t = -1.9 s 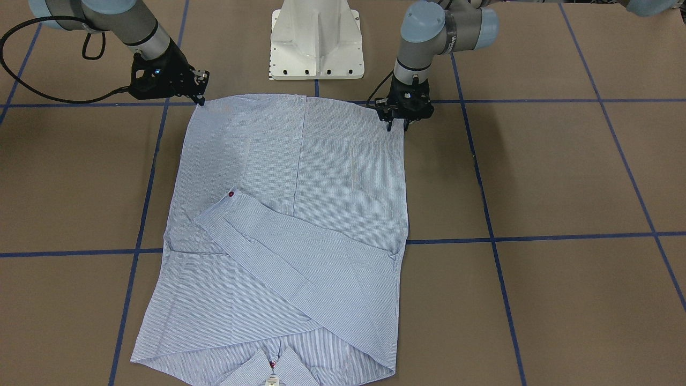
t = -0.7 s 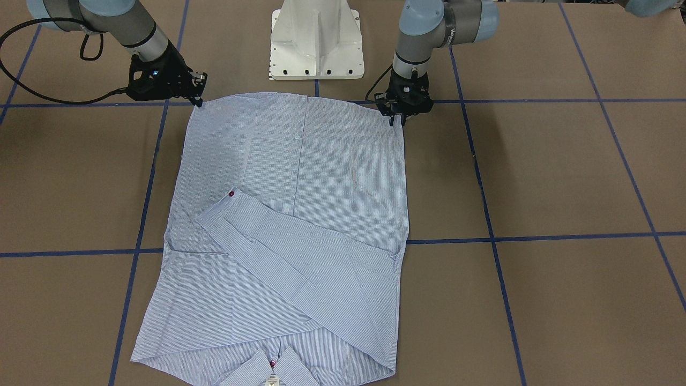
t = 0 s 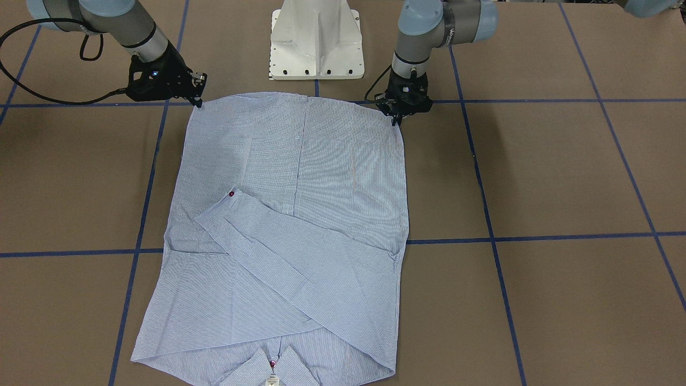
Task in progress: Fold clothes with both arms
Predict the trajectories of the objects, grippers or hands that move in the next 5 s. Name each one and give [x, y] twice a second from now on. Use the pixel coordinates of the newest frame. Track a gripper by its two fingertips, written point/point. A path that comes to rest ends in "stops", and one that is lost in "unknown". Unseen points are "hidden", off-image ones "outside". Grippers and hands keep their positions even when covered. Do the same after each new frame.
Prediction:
light blue striped shirt: [284, 242] [286, 238] [289, 234] [296, 223] [304, 212] [309, 205] [309, 206] [309, 209] [309, 211] [309, 208] [310, 204]
robot's left gripper: [398, 124]/[392, 124] [395, 117]/[395, 117] [404, 105]/[403, 105] [413, 83]/[413, 83] [417, 71]/[417, 71] [418, 74]/[418, 74] [421, 77]/[421, 77] [422, 79]/[421, 79] [419, 77]/[419, 77] [419, 76]/[419, 76] [420, 68]/[420, 68]
robot's right gripper: [200, 106]/[200, 106] [201, 106]/[200, 106] [203, 96]/[202, 96] [208, 87]/[208, 87] [207, 86]/[207, 87] [204, 88]/[204, 88] [200, 91]/[200, 91] [199, 91]/[199, 91] [199, 89]/[198, 89] [197, 85]/[197, 85] [197, 74]/[197, 74]

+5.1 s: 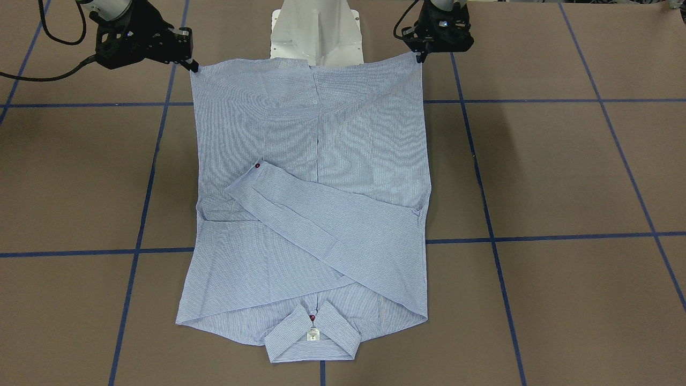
light blue striped shirt: [310, 203] [313, 193] [316, 184] [319, 181] [319, 197] [320, 210] [320, 220] [321, 229] stops
robot's left gripper: [420, 64]/[419, 64] [416, 38]/[415, 38] [412, 18]/[412, 18] [408, 38]/[408, 38] [425, 80]/[425, 80] [435, 122]/[435, 122] [444, 165]/[443, 165] [451, 197]/[451, 197] [460, 216]/[460, 216] [462, 226]/[462, 226] [463, 232]/[463, 232]
robot's right gripper: [197, 71]/[197, 71] [199, 51]/[199, 51] [195, 43]/[195, 43] [198, 74]/[197, 74] [194, 106]/[193, 106] [194, 144]/[193, 144] [188, 186]/[187, 186] [187, 214]/[186, 214] [194, 236]/[194, 236] [201, 253]/[200, 253] [197, 257]/[197, 257]

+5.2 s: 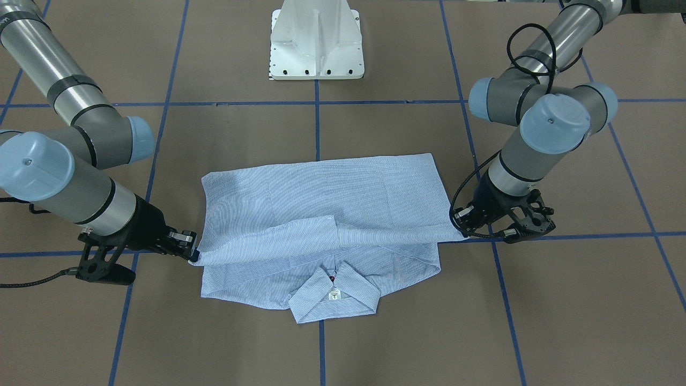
light blue striped shirt: [324, 231] [323, 231] [323, 231] [323, 231] [323, 231] [323, 231] [322, 229] [319, 226] [308, 208] [290, 180] [280, 156]
robot's left gripper: [464, 233]/[464, 233] [462, 234]/[462, 234] [471, 231]/[452, 236] [480, 221]/[443, 228] [477, 214]/[440, 221] [475, 210]/[439, 217] [476, 209]/[439, 216] [477, 208]/[440, 215] [477, 201]/[441, 209] [476, 197]/[440, 204] [476, 196]/[440, 203]
robot's right gripper: [196, 257]/[196, 257] [198, 256]/[198, 256] [206, 256]/[183, 255] [216, 223]/[181, 224] [219, 186]/[186, 189] [221, 181]/[191, 183] [223, 179]/[202, 181] [215, 174]/[215, 174] [216, 120]/[215, 120] [232, 64]/[231, 64] [232, 43]/[225, 43]

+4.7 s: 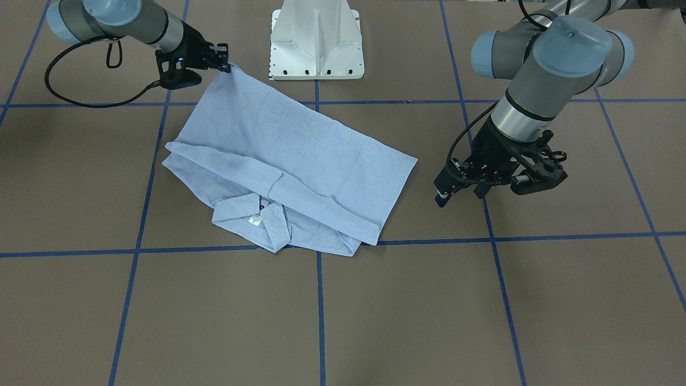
light blue striped shirt: [283, 169] [278, 148] [278, 146] [278, 146] [278, 146] [278, 146] [278, 146] [278, 146] [281, 153] [293, 178] [303, 201]
robot's left gripper: [475, 197]/[440, 203] [472, 191]/[437, 197] [436, 144]/[403, 147] [397, 130]/[368, 137] [401, 142]/[375, 150] [406, 143]/[381, 152] [407, 143]/[384, 152] [396, 148]/[390, 150] [393, 151]/[392, 151] [403, 197]/[402, 197] [389, 264]/[388, 265]
robot's right gripper: [234, 51]/[233, 51] [233, 47]/[218, 48] [224, 75]/[195, 75] [224, 84]/[195, 88] [226, 84]/[197, 88] [226, 85]/[197, 89] [225, 86]/[196, 90] [223, 87]/[195, 91] [219, 90]/[190, 93] [212, 94]/[184, 97] [208, 97]/[180, 100]

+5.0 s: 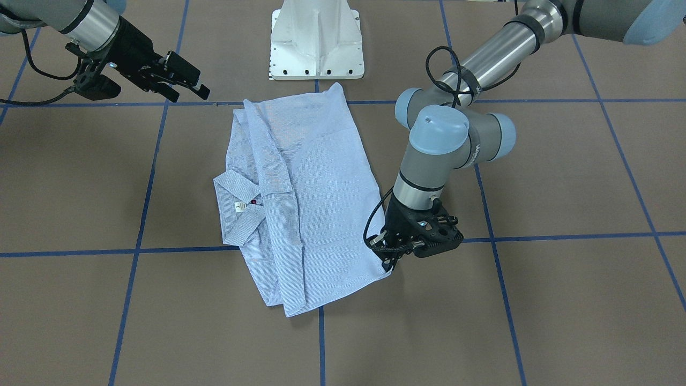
light blue striped shirt: [303, 200] [304, 211] [306, 221] [308, 224] [311, 226] stops
robot's left gripper: [391, 259]/[391, 259] [367, 299]/[366, 300] [367, 310]/[367, 311] [371, 313]/[370, 313] [374, 313]/[371, 314] [392, 283]/[358, 286] [427, 238]/[393, 239] [451, 191]/[416, 191] [455, 184]/[420, 182] stops
robot's right gripper: [208, 97]/[180, 100] [207, 98]/[179, 101] [206, 99]/[178, 102] [207, 101]/[179, 103] [208, 102]/[180, 105] [212, 111]/[182, 115] [235, 126]/[200, 130] [257, 154]/[217, 156] [275, 178]/[235, 180] [289, 194]/[250, 197] [298, 201]/[260, 204]

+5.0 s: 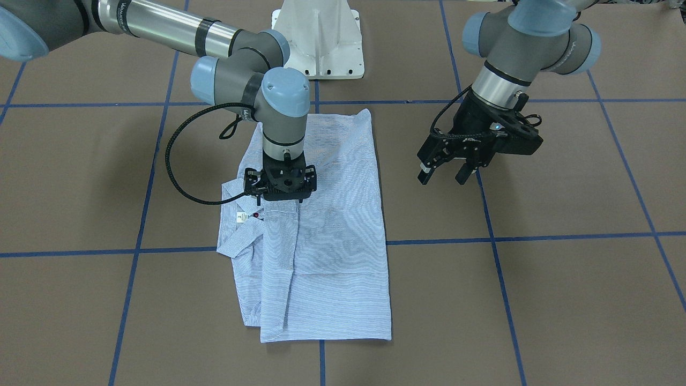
robot's left gripper: [457, 184]/[423, 183] [453, 181]/[419, 181] [447, 179]/[414, 179] [438, 175]/[405, 174] [433, 172]/[400, 171] [432, 171]/[399, 170] [432, 172]/[399, 172] [429, 171]/[396, 171] [428, 171]/[395, 170] [423, 169]/[389, 168] [416, 165]/[383, 163]
robot's right gripper: [298, 201]/[260, 204] [293, 202]/[256, 204] [282, 203]/[244, 205] [248, 206]/[209, 209] [216, 201]/[175, 206] [255, 182]/[216, 190] [278, 166]/[242, 176] [273, 170]/[239, 180] [265, 178]/[230, 187] [232, 196]/[194, 204] [211, 207]/[170, 215]

